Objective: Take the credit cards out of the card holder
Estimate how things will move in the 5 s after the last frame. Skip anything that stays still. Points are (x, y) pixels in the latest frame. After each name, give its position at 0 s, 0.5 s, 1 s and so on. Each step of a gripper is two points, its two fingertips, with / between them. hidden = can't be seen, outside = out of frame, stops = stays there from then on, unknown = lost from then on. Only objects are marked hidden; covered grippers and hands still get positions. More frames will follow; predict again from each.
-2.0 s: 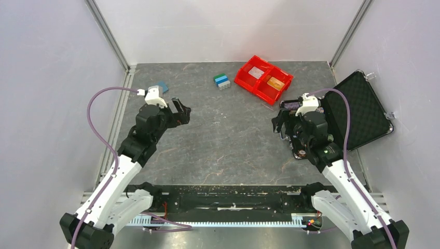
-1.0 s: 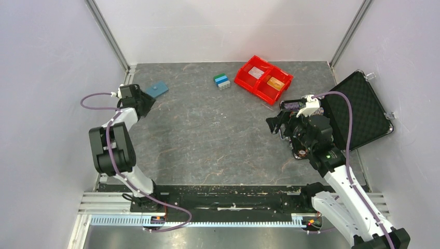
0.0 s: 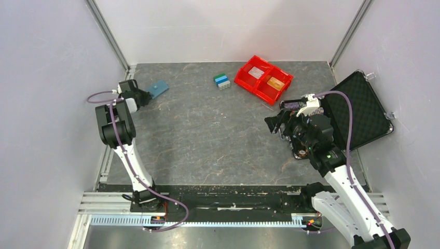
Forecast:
blue card holder: (157, 89) (163, 96) (184, 120) (203, 143) (215, 158) stops
robot's left gripper: (152, 96)/(152, 95) (156, 102)/(156, 102) (171, 123)/(171, 123) (198, 147)/(198, 147) (202, 159)/(205, 157) (189, 145)/(196, 141) (188, 152)/(195, 148) (189, 155)/(196, 151) (190, 156)/(197, 151) (193, 157)/(198, 153) (196, 157)/(201, 154)
robot's right gripper: (266, 118)/(282, 117) (265, 122)/(280, 122) (261, 132)/(275, 131) (257, 137)/(269, 136) (238, 150)/(248, 145) (218, 151)/(225, 146) (217, 158)/(221, 151) (216, 161)/(218, 153) (215, 159)/(218, 150) (215, 156)/(216, 151) (216, 152)/(216, 152)

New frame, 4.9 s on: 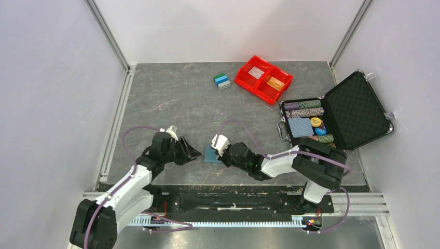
blue card holder: (217, 155) (217, 155) (216, 155) (217, 153) (221, 156) (220, 157) (223, 158) (227, 151) (229, 152) (230, 148) (230, 146)
robot's left gripper: (196, 157)/(200, 154) (199, 157)/(203, 154) (198, 159)/(202, 156) (197, 160)/(202, 156) (199, 160)/(203, 157) (211, 156)/(214, 154) (215, 160)/(218, 159) (209, 157)/(216, 153) (208, 153)/(217, 149) (208, 159)/(217, 155) (210, 156)/(219, 151)
robot's right gripper: (216, 152)/(216, 152) (211, 150)/(215, 144) (213, 153)/(216, 147) (215, 148)/(215, 148) (220, 150)/(220, 150) (220, 150)/(220, 150) (226, 146)/(226, 146) (229, 139)/(229, 139) (231, 140)/(231, 140) (239, 134)/(239, 134) (235, 139)/(242, 136)

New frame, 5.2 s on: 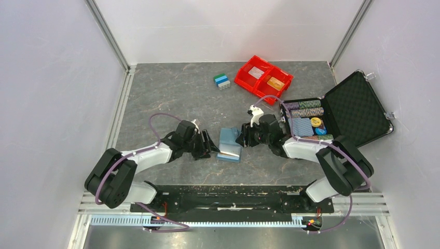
blue card holder: (230, 145) (230, 147) (230, 148) (226, 154) (226, 154) (226, 154) (227, 153) (230, 150) (234, 146) (236, 148) (237, 149)
robot's left gripper: (211, 156)/(219, 151) (213, 154)/(220, 151) (211, 158)/(218, 154) (204, 155)/(212, 152) (199, 156)/(207, 151) (193, 155)/(202, 150) (195, 156)/(203, 151) (196, 158)/(204, 153) (204, 154)/(212, 150) (209, 153)/(217, 149) (213, 158)/(220, 155)
robot's right gripper: (236, 140)/(243, 138) (239, 144)/(241, 143) (238, 148)/(241, 148) (230, 148)/(235, 145) (215, 154)/(219, 147) (215, 158)/(222, 146) (217, 152)/(225, 136) (227, 140)/(227, 140) (231, 140)/(231, 140) (237, 141)/(237, 141) (242, 140)/(242, 140)

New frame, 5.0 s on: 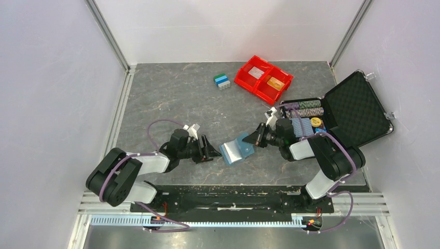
blue card holder: (237, 149) (239, 154) (239, 155) (239, 155) (240, 155) (240, 156) (239, 158) (240, 160) stops
robot's left gripper: (213, 158)/(221, 155) (220, 155)/(228, 152) (223, 153)/(228, 151) (224, 154)/(226, 153) (227, 152)/(227, 152) (226, 153)/(226, 153) (226, 155)/(226, 155) stops
robot's right gripper: (243, 140)/(243, 141) (246, 147)/(246, 147) (246, 147)/(246, 147) (246, 147)/(246, 147) (246, 145)/(250, 146) (240, 134)/(251, 132) (229, 153)/(241, 148) (230, 154)/(242, 150) (245, 151)/(257, 147) (252, 155)/(263, 151) (231, 147)/(236, 145)

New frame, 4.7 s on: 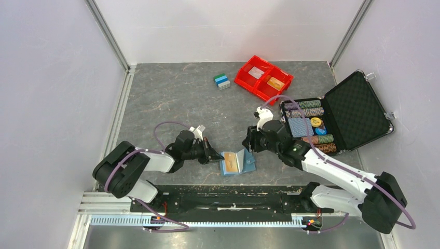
robot's right gripper: (243, 143)/(250, 141) (230, 155)/(235, 153) (243, 160)/(245, 160) (238, 160)/(240, 159) (237, 162)/(239, 162) stops

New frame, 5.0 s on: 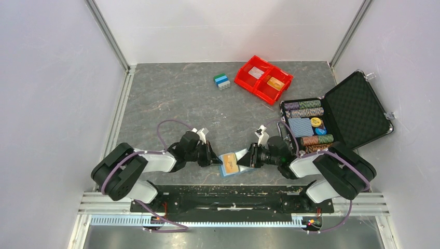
orange credit card: (231, 164) (232, 163) (234, 163) (236, 163) (241, 157) (248, 151) (242, 150) (238, 155) (236, 156) (236, 146) (233, 137)
robot's left gripper: (222, 162)/(222, 162) (224, 162)/(224, 162) (224, 161)/(224, 161) (226, 161)/(226, 161) (226, 161)/(226, 161) (224, 161)/(225, 161) (221, 151)/(228, 150) (223, 148)/(231, 150) (230, 153)/(230, 153) (229, 143)/(229, 143) (226, 130)/(226, 130)
robot's right gripper: (237, 163)/(239, 163) (236, 162)/(239, 162) (239, 161)/(239, 161) (241, 162)/(241, 162) (243, 161)/(243, 161) (253, 149)/(253, 149) (247, 145)/(247, 145) (242, 153)/(242, 153) (240, 154)/(240, 153) (245, 135)/(250, 131) (248, 137)/(249, 136)

